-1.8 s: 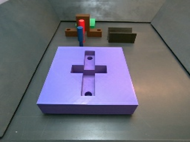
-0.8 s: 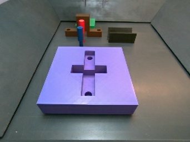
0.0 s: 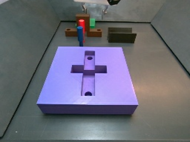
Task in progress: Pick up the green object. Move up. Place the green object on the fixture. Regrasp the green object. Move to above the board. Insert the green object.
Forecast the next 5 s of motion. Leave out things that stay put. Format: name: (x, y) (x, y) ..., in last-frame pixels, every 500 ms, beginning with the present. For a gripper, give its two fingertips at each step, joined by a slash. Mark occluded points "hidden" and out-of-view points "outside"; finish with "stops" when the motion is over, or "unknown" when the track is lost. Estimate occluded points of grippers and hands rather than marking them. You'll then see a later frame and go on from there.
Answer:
green U-shaped block: (85, 23) (85, 23) (85, 23) (86, 23) (87, 23) (87, 22) (87, 22) (87, 18) (89, 14) (94, 13) (100, 12)
gripper: (102, 18)/(86, 17) (101, 23)/(86, 22) (101, 27)/(86, 26) (101, 29)/(86, 27) (97, 28)/(90, 28) (97, 27)/(90, 27) (97, 28)/(90, 27) (97, 23)/(90, 22) (98, 18)/(91, 18) (105, 16)/(97, 15) (111, 13)/(104, 13)

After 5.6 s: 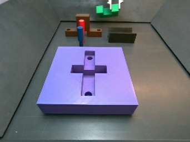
green U-shaped block: (107, 11) (112, 11) (116, 10) (122, 13) (125, 21) (124, 26) (124, 29) (125, 30) stops
gripper: (119, 9)/(111, 10) (125, 7)/(116, 8) (129, 6)/(120, 8) (136, 8)/(127, 9) (139, 15)/(130, 17) (138, 23)/(130, 24) (137, 27)/(128, 26) (139, 27)/(130, 27) (149, 20)/(129, 21) (155, 13)/(135, 15) (160, 8)/(141, 12)

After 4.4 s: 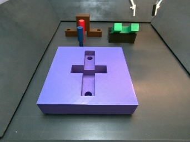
gripper: (154, 14)/(135, 15) (159, 9)/(140, 12) (161, 5)/(143, 11) (160, 1)/(141, 8) outside/(140, 7) (157, 6)/(137, 12) (154, 13)/(134, 13) (148, 20)/(129, 20) (145, 25)/(126, 25) (143, 28)/(124, 29) (144, 30)/(125, 31)

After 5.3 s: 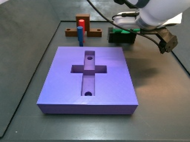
green U-shaped block: (125, 31) (125, 31) (125, 31) (125, 31) hidden hidden hidden hidden hidden hidden (76, 3)
gripper: (140, 30)/(129, 30) (140, 30)/(131, 30) (140, 30)/(132, 30) (138, 31)/(129, 30) (146, 2)/(136, 1) outside outside outside outside outside outside

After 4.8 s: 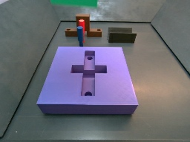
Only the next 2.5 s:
green U-shaped block: (74, 0) (78, 9) (86, 25) (90, 40) (89, 55) (88, 60)
gripper: outside outside (113, 20)/(97, 20) (113, 37)/(98, 36) (111, 51)/(96, 50) (109, 59)/(95, 58)

